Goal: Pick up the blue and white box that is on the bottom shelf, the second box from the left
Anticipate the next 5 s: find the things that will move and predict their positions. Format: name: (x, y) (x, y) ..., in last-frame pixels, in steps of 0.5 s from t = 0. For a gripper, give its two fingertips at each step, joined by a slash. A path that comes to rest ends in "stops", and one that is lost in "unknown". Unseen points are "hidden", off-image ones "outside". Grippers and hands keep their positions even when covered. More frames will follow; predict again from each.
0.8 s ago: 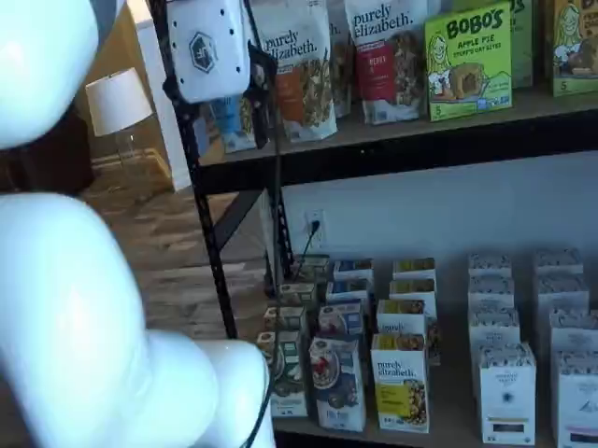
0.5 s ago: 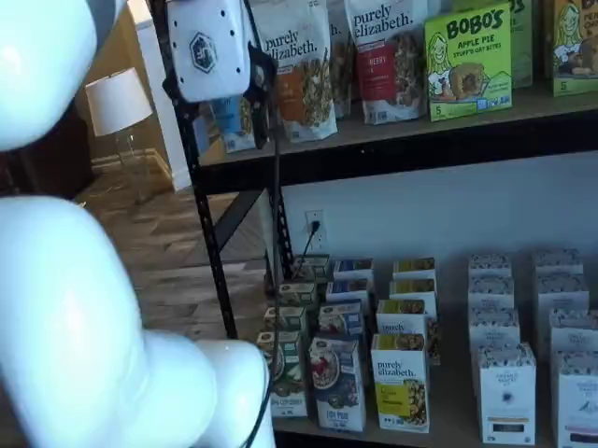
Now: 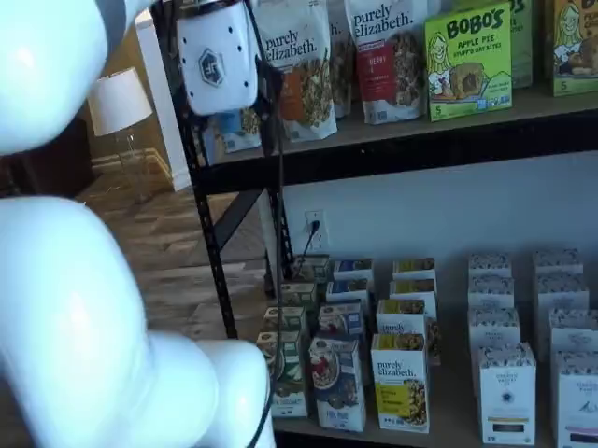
gripper: (214, 157)/(267, 150) (226, 188)/(276, 182) (233, 224)/(280, 218) (239, 243)/(284, 237) (248, 269)/(291, 264) (246, 302)/(287, 301) (257, 330)/(296, 330) (271, 349)/(309, 348) (277, 363)/(314, 362) (278, 360)/(314, 361) (289, 358)/(323, 358)

